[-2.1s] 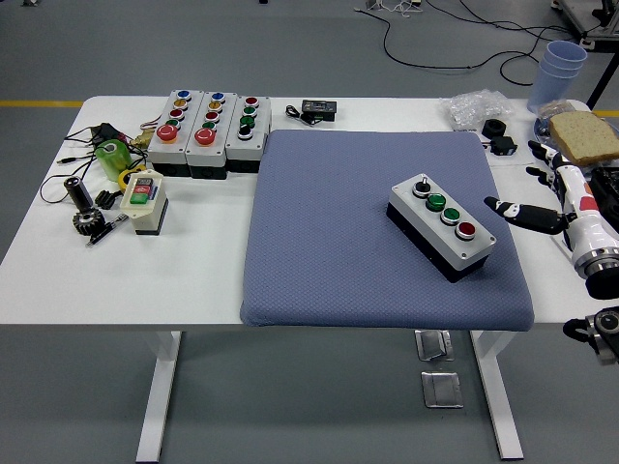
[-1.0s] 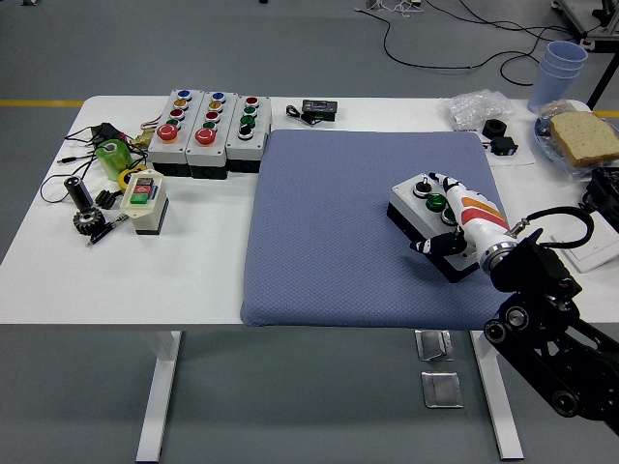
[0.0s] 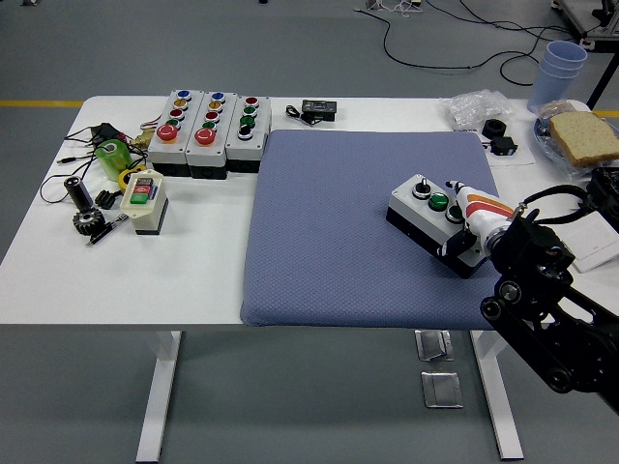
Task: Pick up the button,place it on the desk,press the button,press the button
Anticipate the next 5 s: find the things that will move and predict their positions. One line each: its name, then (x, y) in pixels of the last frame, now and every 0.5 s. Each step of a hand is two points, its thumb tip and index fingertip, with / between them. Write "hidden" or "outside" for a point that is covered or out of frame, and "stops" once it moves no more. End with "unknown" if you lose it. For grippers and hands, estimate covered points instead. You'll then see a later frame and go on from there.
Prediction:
grey four-button control box: (444, 226) (446, 227) (457, 222) (457, 210) (404, 225) (388, 236) (381, 247) (391, 254) (394, 254) stops
white and black robot hand: (439, 252)/(448, 184) (443, 253)/(448, 190) (454, 250)/(462, 190) (455, 239)/(466, 177) (418, 255)/(403, 191) (406, 264)/(383, 200) (401, 273)/(370, 211) (409, 280)/(378, 221) (412, 281)/(384, 220) (406, 278)/(371, 214) (418, 269)/(386, 200)

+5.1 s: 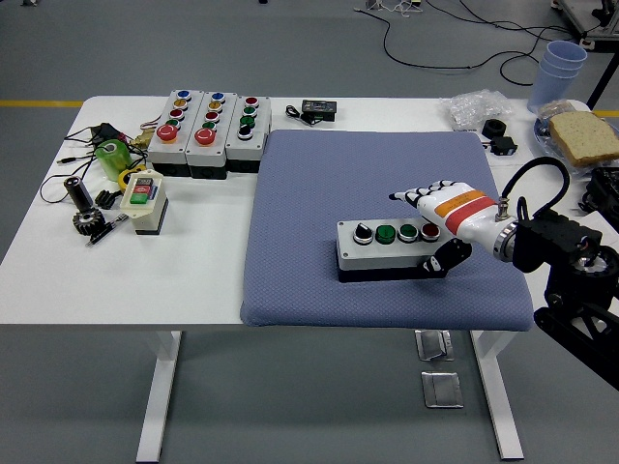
white and black robot hand: (422, 267)/(391, 196) (420, 240)/(399, 160) (424, 241)/(420, 189) (429, 250)/(429, 220) (429, 263)/(432, 232) (422, 249)/(425, 219) (411, 255)/(413, 227) (411, 260)/(413, 231) (434, 208)/(442, 176) (465, 177)/(478, 140) (513, 191)/(504, 160)

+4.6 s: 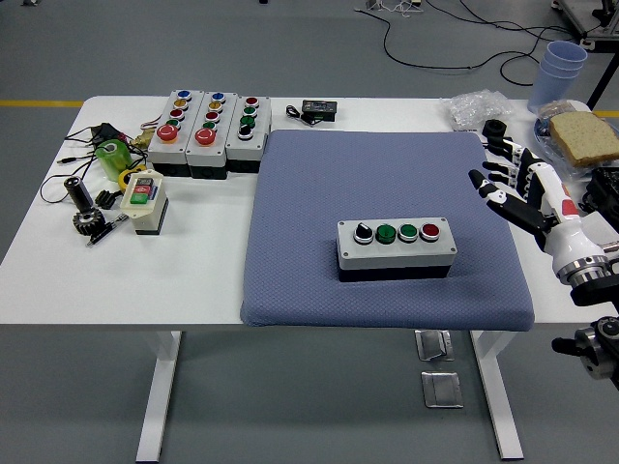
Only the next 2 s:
white and black robot hand: (471, 173)/(485, 134) (524, 195)/(508, 167) (531, 205)/(511, 180) (529, 202)/(509, 177) (533, 197)/(511, 172)

